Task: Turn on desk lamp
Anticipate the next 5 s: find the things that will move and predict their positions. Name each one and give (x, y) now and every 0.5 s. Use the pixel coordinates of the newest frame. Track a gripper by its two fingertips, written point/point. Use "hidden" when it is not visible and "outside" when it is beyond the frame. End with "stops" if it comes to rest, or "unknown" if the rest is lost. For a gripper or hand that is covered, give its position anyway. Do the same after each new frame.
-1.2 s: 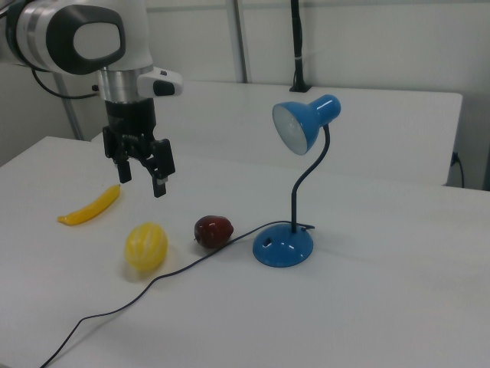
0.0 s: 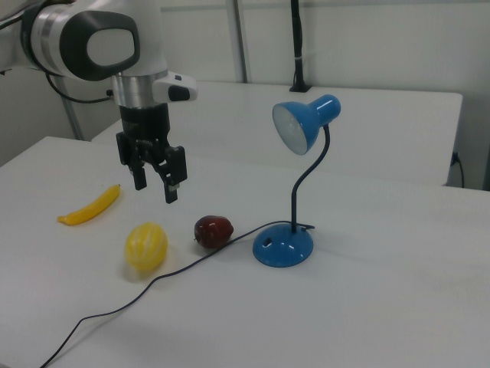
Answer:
gripper: (173, 200)/(144, 188) (180, 196)/(177, 195) (199, 194)/(198, 194) (240, 209)/(239, 209) (264, 231)/(263, 231) (268, 234)/(268, 234) (270, 234)/(270, 234) (268, 237)/(268, 237) (271, 237)/(270, 237) stops

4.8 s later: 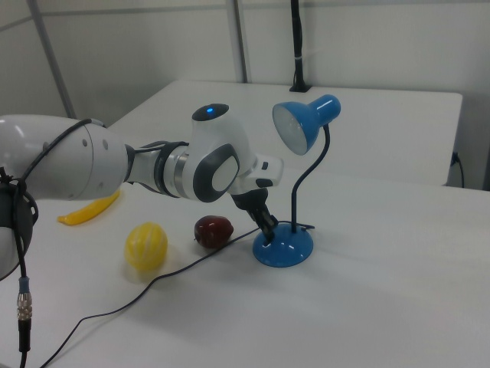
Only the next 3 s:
gripper: (272, 237)/(272, 237) (273, 238)/(272, 238) (275, 233)/(275, 233) (260, 223)/(260, 223) (176, 199)/(176, 198) (139, 200)/(126, 195) (151, 200)/(117, 189)

